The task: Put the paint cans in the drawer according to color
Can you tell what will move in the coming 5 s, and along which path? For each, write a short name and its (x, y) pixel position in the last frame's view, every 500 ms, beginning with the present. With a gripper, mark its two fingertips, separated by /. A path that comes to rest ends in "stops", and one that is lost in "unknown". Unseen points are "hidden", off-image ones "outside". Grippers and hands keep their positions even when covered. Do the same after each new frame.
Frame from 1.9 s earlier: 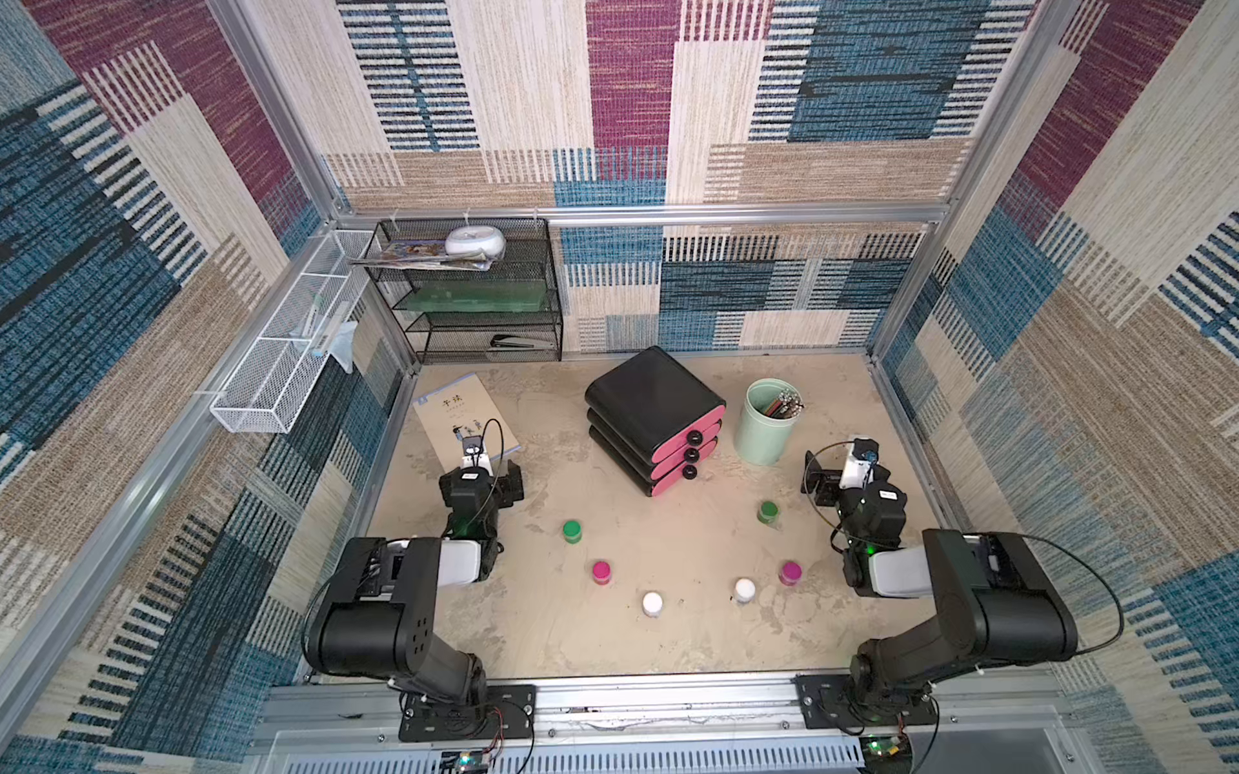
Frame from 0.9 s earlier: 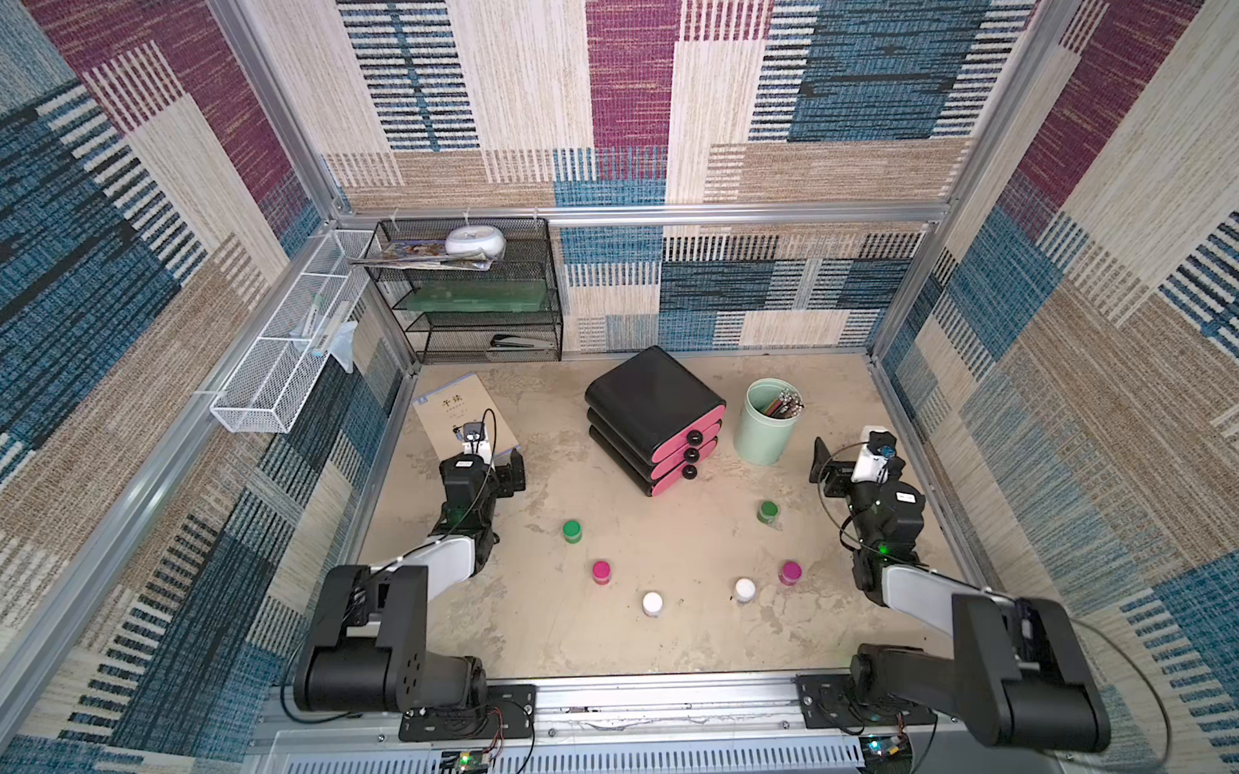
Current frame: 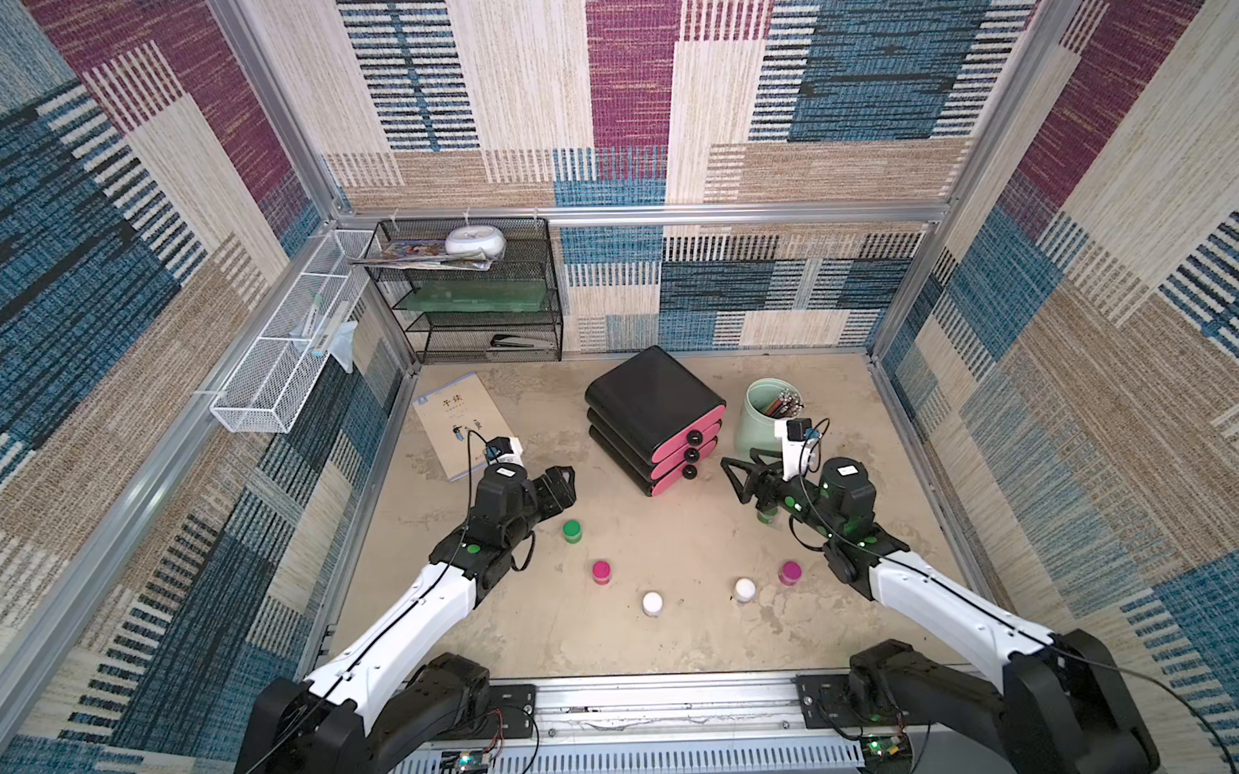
pink drawer with black knob: (670, 416) (670, 416) (668, 413) (672, 416) (691, 435) stops
robot's left gripper: (540, 486)/(572, 471) (564, 491)/(593, 474) (565, 491)/(592, 473) (558, 487)/(585, 468) (533, 504)/(566, 481) (544, 520)/(577, 498) (561, 528)/(591, 512) (566, 538)/(589, 528) (569, 516)/(586, 511) (647, 446)/(666, 450) (684, 453)/(700, 461)
robot's right gripper: (723, 460)/(750, 452) (698, 439)/(720, 432) (686, 435)/(703, 429) (688, 435)/(698, 431) (709, 459)/(720, 455) (717, 459)/(746, 449) (772, 486)/(803, 488) (780, 490)/(809, 496) (780, 489)/(810, 497) (779, 478)/(810, 485) (781, 479)/(812, 486)

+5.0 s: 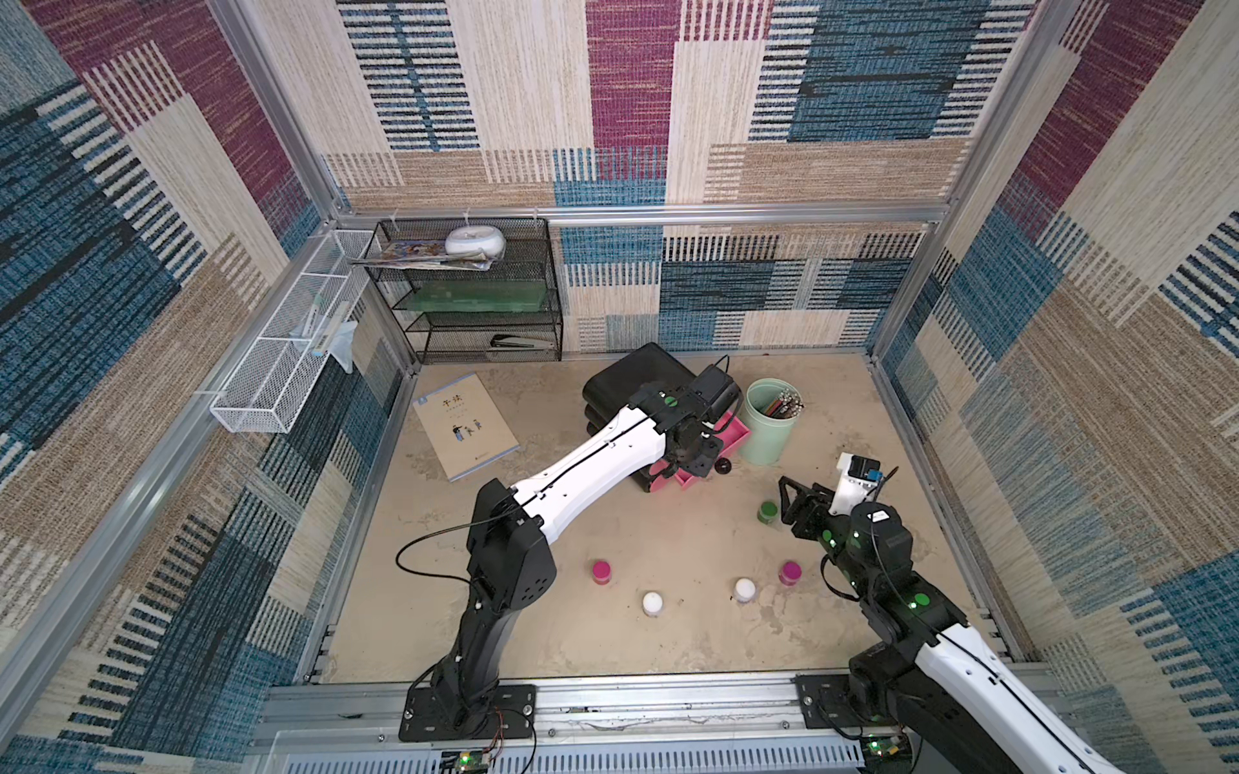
green paint can: (767, 511) (767, 511) (767, 511) (766, 511) (763, 513) (767, 505) (766, 465) (716, 419) (703, 427) stops
robot's left gripper: (685, 453)/(701, 462) (674, 448)/(696, 461) (662, 404)/(692, 416) (595, 425)/(623, 419) (580, 430)/(604, 418) (575, 429)/(599, 418) (571, 446)/(596, 431) (563, 458)/(586, 442) (556, 460)/(579, 444) (550, 471)/(573, 455) (550, 472)/(573, 457)
robot's right gripper: (781, 479)/(812, 486) (782, 480)/(813, 488) (777, 481)/(804, 490) (760, 494)/(787, 506) (753, 503)/(772, 510) (760, 500)/(775, 506) (766, 440)/(782, 446) (703, 406)/(719, 408) (694, 415)/(710, 416) (699, 423)/(715, 423) (690, 415)/(718, 416)

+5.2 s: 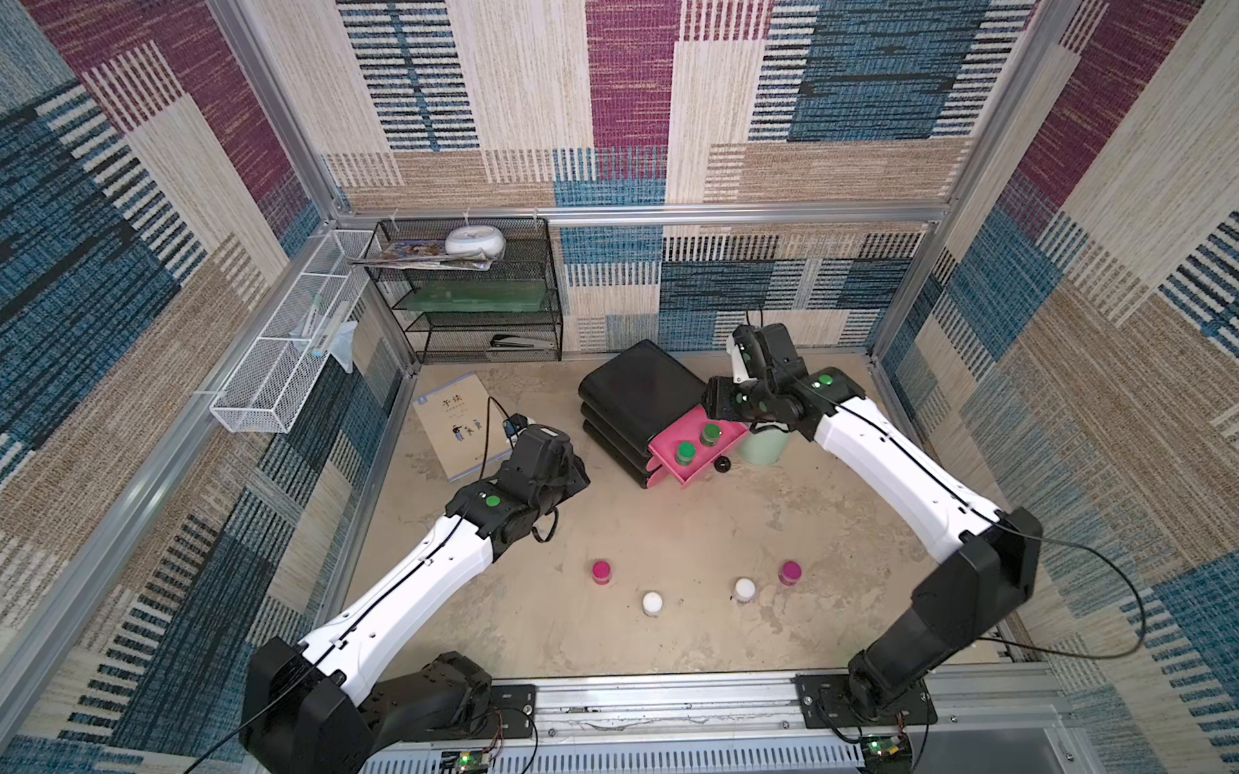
pink drawer with black knob: (697, 439) (697, 439) (697, 439) (695, 438) (687, 430) (671, 415) (663, 408) stops
robot's left gripper: (559, 477)/(582, 463) (578, 484)/(600, 472) (587, 484)/(608, 473) (587, 491)/(607, 480) (586, 493)/(605, 483) (583, 498)/(599, 490) (581, 503)/(597, 496) (579, 508)/(595, 501) stops
robot's right gripper: (701, 401)/(728, 403) (716, 479)/(735, 484) (724, 481)/(740, 485) (716, 471)/(728, 474) (701, 457)/(712, 460) (688, 439)/(697, 441) (676, 431)/(685, 433) (682, 435)/(699, 436) (686, 459)/(702, 461) (677, 451)/(692, 453) (672, 448)/(685, 449)

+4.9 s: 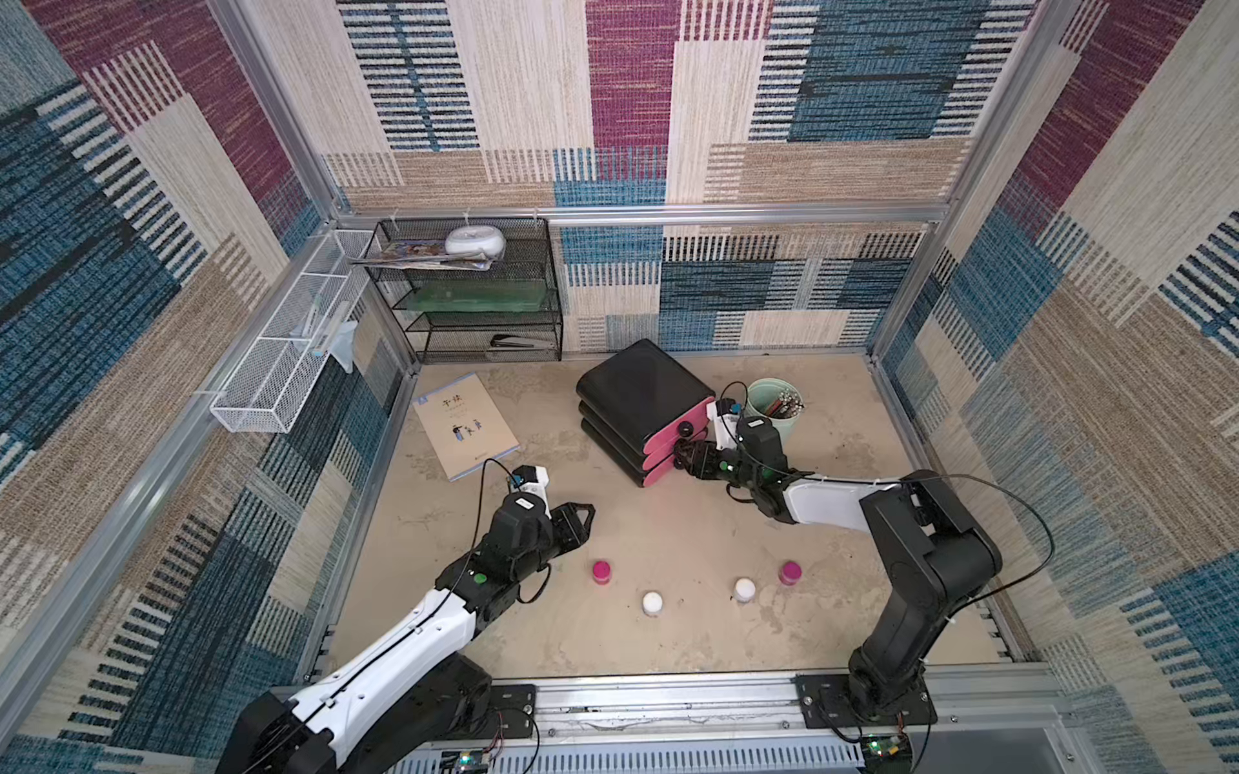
pink drawer with black knob: (662, 424) (662, 424) (672, 437) (684, 451) stops
robot's left gripper: (577, 516)/(593, 509) (576, 516)/(592, 509) (576, 516)/(592, 509) (573, 522)/(589, 515) (565, 544)/(588, 535) (572, 581)/(609, 580) (589, 572)/(614, 574) (594, 569)/(612, 571) (599, 540)/(617, 543) (651, 469)/(667, 478) (667, 459)/(681, 470)
robot's right gripper: (673, 449)/(686, 450) (674, 450)/(683, 450) (686, 464)/(696, 465) (697, 477)/(707, 477) (698, 472)/(720, 471) (737, 502)/(759, 505) (745, 504)/(767, 509) stops

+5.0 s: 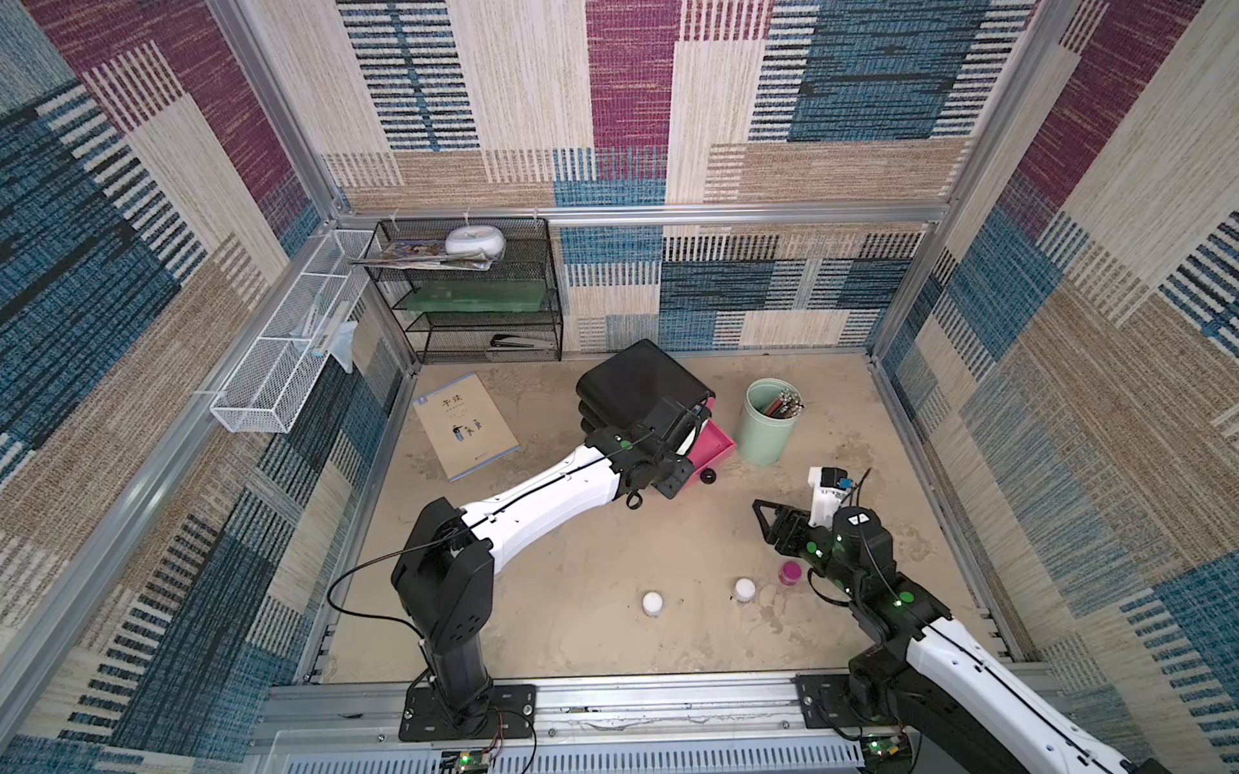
robot's left gripper: (667, 459)/(681, 470) (669, 454)/(683, 465) (669, 448)/(688, 463) (647, 450)/(672, 462) (564, 517)/(588, 512) stops
robot's right gripper: (755, 503)/(775, 508) (757, 506)/(777, 511) (761, 508)/(782, 513) (761, 521)/(784, 528) (761, 543)/(790, 552) (763, 553)/(791, 562) (781, 561)/(811, 575) (778, 572)/(799, 583) (778, 567)/(795, 575) (750, 493)/(766, 498) (699, 436)/(715, 439)

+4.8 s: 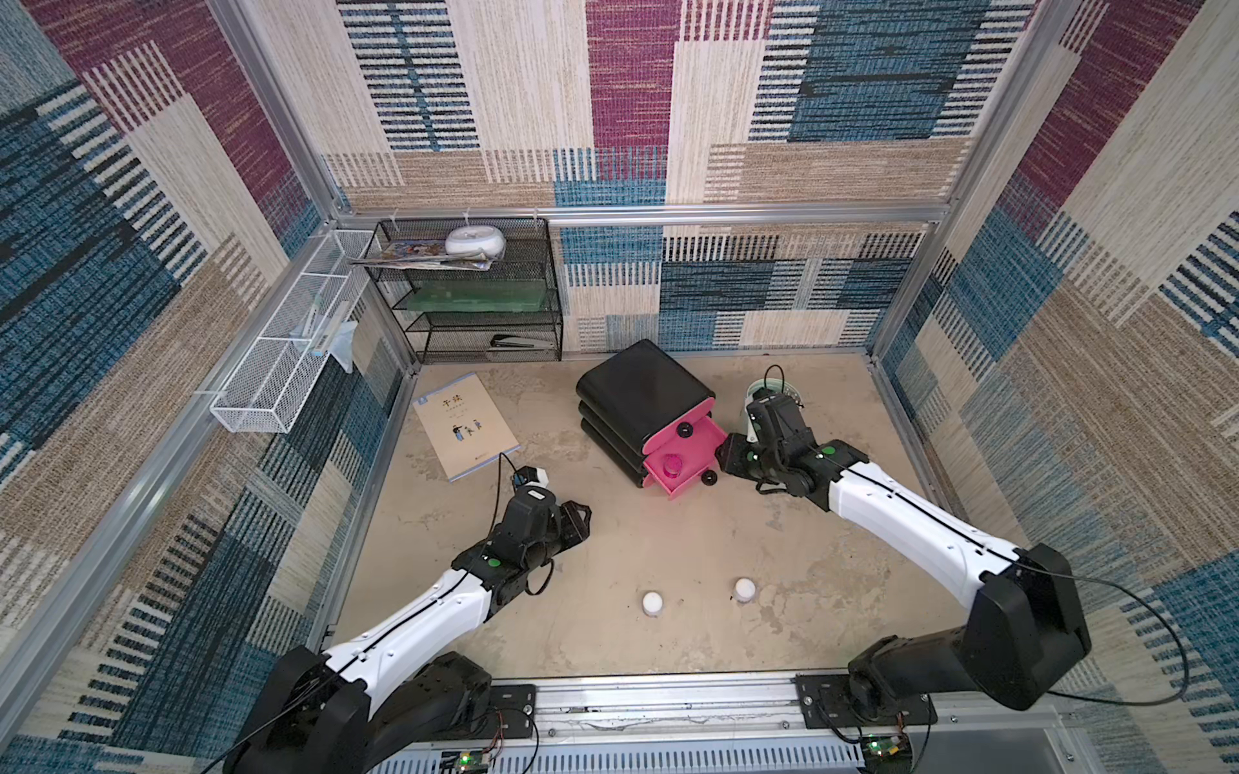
pink drawer with black knob: (685, 453) (685, 453) (685, 453) (685, 453) (685, 453) (673, 437) (665, 428) stops
robot's right gripper: (717, 453)/(733, 457) (694, 439)/(710, 442) (691, 439)/(711, 442) (704, 435)/(722, 438) (722, 480)/(728, 482) (702, 450)/(708, 452) (686, 438)/(698, 442) (684, 436)/(698, 442) (695, 456)/(711, 462) (682, 473)/(697, 474) (678, 470)/(693, 467)

